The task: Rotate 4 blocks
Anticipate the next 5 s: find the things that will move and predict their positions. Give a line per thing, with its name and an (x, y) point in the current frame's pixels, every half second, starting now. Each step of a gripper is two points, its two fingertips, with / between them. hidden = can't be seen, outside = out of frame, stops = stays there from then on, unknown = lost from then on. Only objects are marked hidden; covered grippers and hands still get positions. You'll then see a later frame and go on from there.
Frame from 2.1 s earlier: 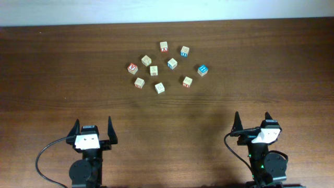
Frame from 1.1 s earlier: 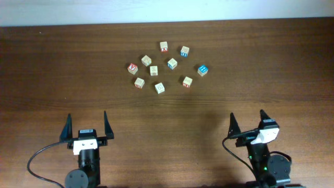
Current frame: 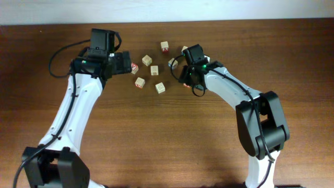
wooden block with green R and red side: (187, 82) hidden (205, 116) stops
pale wooden picture block: (160, 88) (160, 88) (160, 88) hidden (188, 113) (189, 113) stops
wooden block with blue side: (172, 64) (172, 64) (172, 64) (172, 64) (172, 64) (172, 64) (172, 64) hidden (180, 115) stops
wooden block with blue H: hidden hidden (202, 70) (202, 70) (202, 70) hidden hidden hidden (202, 70) (195, 79) (183, 95)
robot's right gripper: (183, 77)/(194, 81) (192, 86)/(196, 87) (200, 114)/(209, 114) (151, 82)/(165, 77) (162, 89)/(167, 87) (189, 114)/(196, 113) (164, 49)/(179, 46) (162, 65)/(173, 61) (176, 101)/(181, 101) (171, 105)/(180, 104) (198, 65)/(209, 68)

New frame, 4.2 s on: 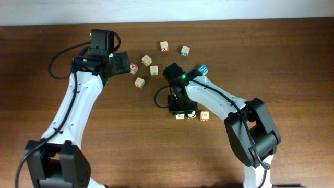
wooden block with blue H: (202, 70) (190, 85) (178, 101) (166, 116) (168, 116) stops
robot's right gripper: (176, 113)/(181, 112) (185, 59)/(196, 60) (199, 68)/(205, 70) (163, 114)/(169, 114) (168, 116)/(178, 116) (190, 123)/(191, 123) (184, 119)/(185, 119) (180, 128)/(180, 128) (177, 126)/(177, 126) (181, 120)/(181, 120) (195, 109)/(195, 109)

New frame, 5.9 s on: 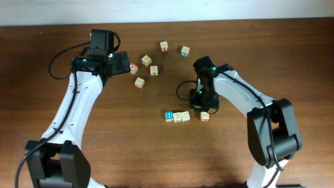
wooden block with green R and red side: (205, 116) (205, 116) (205, 116) (205, 116) (201, 116) (191, 116) (187, 116) stops
robot's left gripper: (97, 67)/(123, 62) (97, 67)/(123, 62) (97, 67)/(123, 62) (97, 67)/(123, 62) (97, 67)/(123, 62) (97, 67)/(123, 62) (97, 67)/(123, 62) (97, 67)/(123, 62) (97, 67)/(123, 62) (151, 110)/(151, 110) (159, 119)/(159, 119)
robot's right gripper: (195, 109)/(196, 109) (185, 113)/(185, 113) (162, 103)/(163, 103) (165, 102)/(165, 102) (212, 115)/(213, 115) (195, 114)/(197, 114) (193, 114)/(193, 114) (187, 122)/(188, 122) (201, 102)/(201, 102) (192, 107)/(193, 107) (193, 108)/(193, 108)

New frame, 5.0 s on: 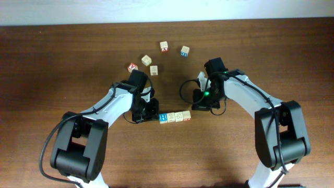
robot's left gripper: (159, 119)/(159, 119) (162, 117)/(162, 117) (161, 120)/(161, 120) (162, 118)/(162, 118) (164, 117)/(164, 117) (164, 117)/(164, 117) (164, 117)/(164, 117) (164, 117)/(164, 117) (164, 117)/(164, 117) (154, 104)/(154, 104) (143, 98)/(143, 98)
robot's right gripper: (193, 108)/(193, 108) (193, 115)/(194, 115) (197, 114)/(197, 114) (195, 116)/(195, 116) (196, 115)/(196, 115) (196, 116)/(196, 116) (195, 116)/(195, 116) (195, 114)/(195, 114) (195, 114)/(196, 115) (177, 111)/(178, 111) (168, 123)/(168, 123)

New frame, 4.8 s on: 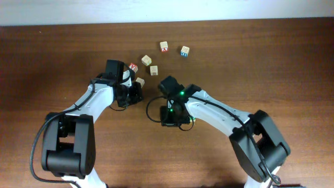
robot's left gripper: (143, 98)/(143, 98) (144, 99)/(144, 99) (168, 107)/(168, 107) (161, 110)/(161, 110) (165, 112)/(165, 112) (165, 114)/(165, 114) stops
robot's right gripper: (167, 124)/(167, 124) (167, 118)/(167, 118) (207, 100)/(207, 100) (205, 110)/(205, 110) (205, 110)/(205, 110) (204, 112)/(204, 112) (201, 113)/(201, 113) (201, 113)/(201, 113) (204, 115)/(204, 115) (198, 117)/(198, 117) (198, 118)/(198, 118)

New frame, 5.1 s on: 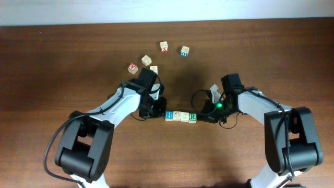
wooden block with green R and red side: (193, 118) (190, 115) (183, 112) hidden (164, 106) hidden hidden hidden hidden (165, 108) (165, 108)
pale wooden picture block: (185, 117) (183, 115) (175, 113) (170, 111) (166, 110) (165, 110) (166, 110) hidden hidden (165, 111) (165, 111)
wooden block with blue side: (177, 116) (175, 115) (168, 113) stops
wooden block with blue H: (169, 116) (167, 115) (160, 114) (164, 115) stops
robot's left gripper: (166, 115)/(166, 115) (164, 114)/(164, 114) (158, 115)/(158, 115) (154, 114)/(154, 114) (154, 111)/(154, 111) (148, 109)/(148, 109) (148, 109)/(148, 109) (148, 108)/(148, 108) (147, 108)/(147, 108) (101, 91)/(126, 85) (100, 91)/(126, 85)
robot's right gripper: (197, 118)/(197, 118) (196, 116)/(196, 116) (188, 112)/(188, 112) (176, 106)/(176, 106) (166, 107)/(166, 107) (162, 106)/(164, 106) (162, 105)/(166, 105) (158, 106)/(164, 106) (157, 107)/(164, 106) (211, 96)/(224, 95) (224, 95)/(255, 91)

